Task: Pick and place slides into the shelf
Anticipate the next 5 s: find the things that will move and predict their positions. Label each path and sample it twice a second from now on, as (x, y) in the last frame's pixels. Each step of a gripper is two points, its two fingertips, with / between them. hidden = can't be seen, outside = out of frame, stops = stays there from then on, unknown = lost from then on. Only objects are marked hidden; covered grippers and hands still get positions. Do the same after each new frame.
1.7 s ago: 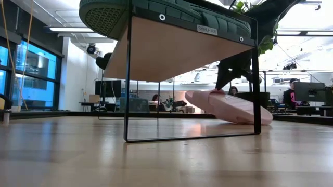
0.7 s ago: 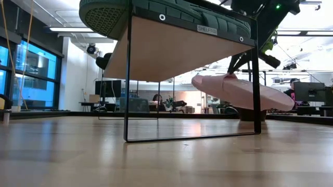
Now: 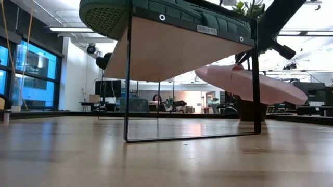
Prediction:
pink slide sandal: (249, 85) (264, 89) (277, 93) (279, 98) (278, 102) (277, 105) (273, 108) (268, 110) stops
robot's right gripper: (237, 63)/(237, 63) (244, 62)/(244, 62) (262, 69)/(262, 69) (263, 74)/(263, 74) (259, 79)/(259, 79) (258, 80)/(258, 80) (253, 88)/(253, 88) (252, 90)/(253, 90) (249, 89)/(254, 90) (244, 94)/(248, 96) (252, 88)/(257, 90)

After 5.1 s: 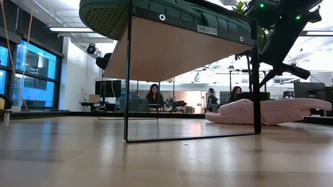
robot's right gripper: (250, 88)/(254, 90) (250, 89)/(254, 91) (252, 91)/(255, 92) (261, 92)/(264, 93) (269, 71)/(271, 73) (259, 67)/(263, 70) (250, 75)/(255, 79) (251, 78)/(256, 82) (250, 85)/(255, 89) (246, 90)/(252, 94) (240, 96)/(246, 99)

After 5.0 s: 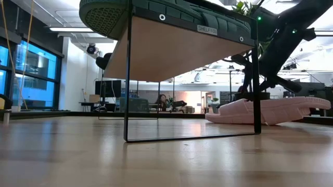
pink slide sandal: (266, 111) (267, 111) (266, 111) (266, 111) (266, 111) (265, 111) (264, 111) (260, 107) (257, 92) (254, 77) (251, 56)
robot's right gripper: (240, 96)/(246, 99) (240, 99)/(246, 102) (240, 99)/(245, 102) (240, 99)/(244, 102) (239, 103)/(241, 105) (240, 104)/(240, 104) (239, 100)/(239, 100) (237, 94)/(237, 94) (238, 79)/(238, 79) (237, 63)/(237, 63) (238, 44)/(238, 44)

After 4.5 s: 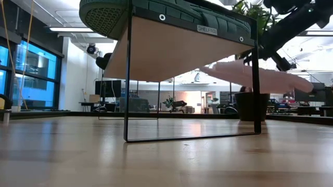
pink slide sandal: (254, 77) (251, 56) (247, 36) (247, 14) (249, 2) (241, 0) (232, 0) (223, 0) (212, 0) (199, 1) (189, 1)
robot's right gripper: (237, 63)/(237, 63) (238, 44)/(238, 44) (237, 20)/(237, 20) outside outside outside outside outside outside outside outside

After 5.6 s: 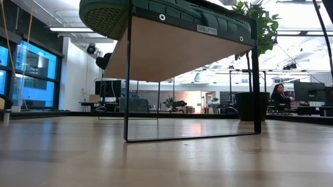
robot's right gripper: outside outside (154, 3)/(154, 3) (150, 8)/(150, 8) (148, 14)/(148, 14) (145, 18)/(145, 18) (147, 25)/(147, 25) (140, 24)/(140, 24) (142, 28)/(142, 28) stops

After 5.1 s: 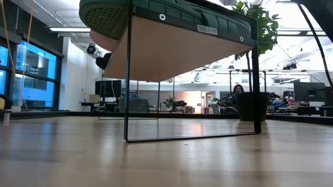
pink slide sandal: (148, 40) (146, 43) (144, 46) stops
robot's right gripper: (141, 27)/(142, 29) (137, 23)/(141, 28) (137, 24)/(143, 31) (138, 23)/(144, 30) (157, 16)/(162, 22) (181, 30)/(186, 34) (192, 30)/(197, 34) outside/(227, 4) (207, 7)/(209, 14) (204, 32)/(206, 39) (190, 41)/(194, 52)

